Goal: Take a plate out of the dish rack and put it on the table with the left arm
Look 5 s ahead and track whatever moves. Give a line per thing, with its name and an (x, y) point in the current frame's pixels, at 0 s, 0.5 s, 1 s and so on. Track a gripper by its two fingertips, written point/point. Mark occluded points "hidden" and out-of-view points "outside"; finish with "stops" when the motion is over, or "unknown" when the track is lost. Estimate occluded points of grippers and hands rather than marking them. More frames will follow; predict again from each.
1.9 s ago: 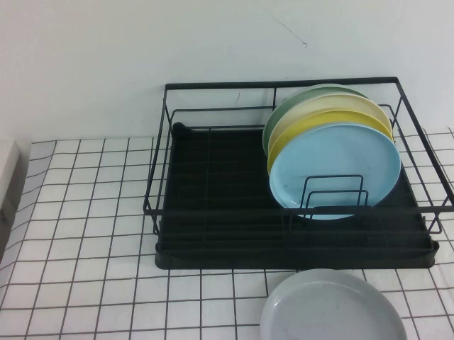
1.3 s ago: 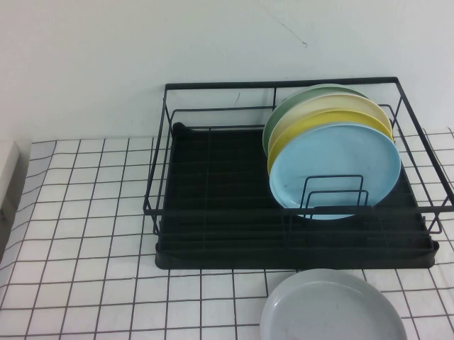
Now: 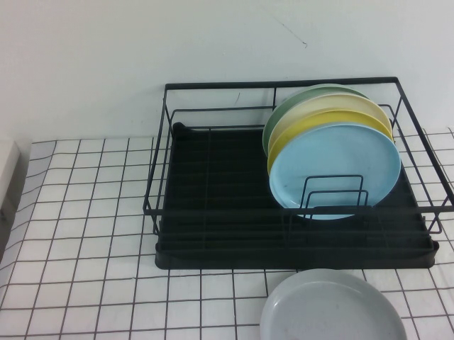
robot's left gripper: outside outside outside outside outside (141, 104)/(141, 104) (254, 111)/(268, 131) (293, 143)/(304, 162) (309, 127)/(323, 144) (313, 124)/(327, 141) (312, 115)/(325, 134)

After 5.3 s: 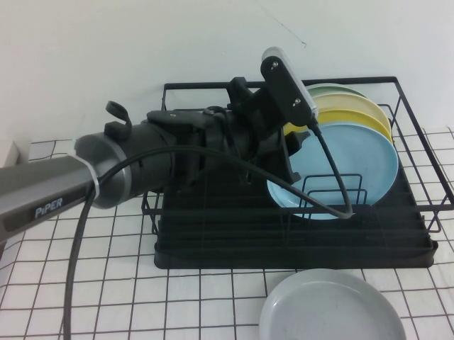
light blue plate: (333, 170) (339, 170) (345, 169) (365, 98) (408, 143) (379, 247) (341, 294) (336, 316) (333, 322) stops
robot's left gripper: (291, 115)/(304, 133) (289, 139)/(300, 156) (300, 146)/(303, 150) (309, 78)/(313, 83) (361, 82)/(367, 86) (292, 265)/(297, 268) (278, 278)/(284, 280) (264, 288)/(290, 296) (275, 264)/(283, 268) (224, 171)/(225, 172) (212, 156)/(213, 156)

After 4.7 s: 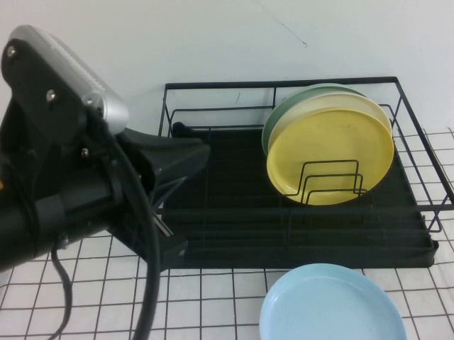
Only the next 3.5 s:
robot's left gripper: (208, 149)/(208, 149) (184, 156)/(184, 156) (6, 250)/(6, 250) (7, 324)/(7, 324) outside outside stops

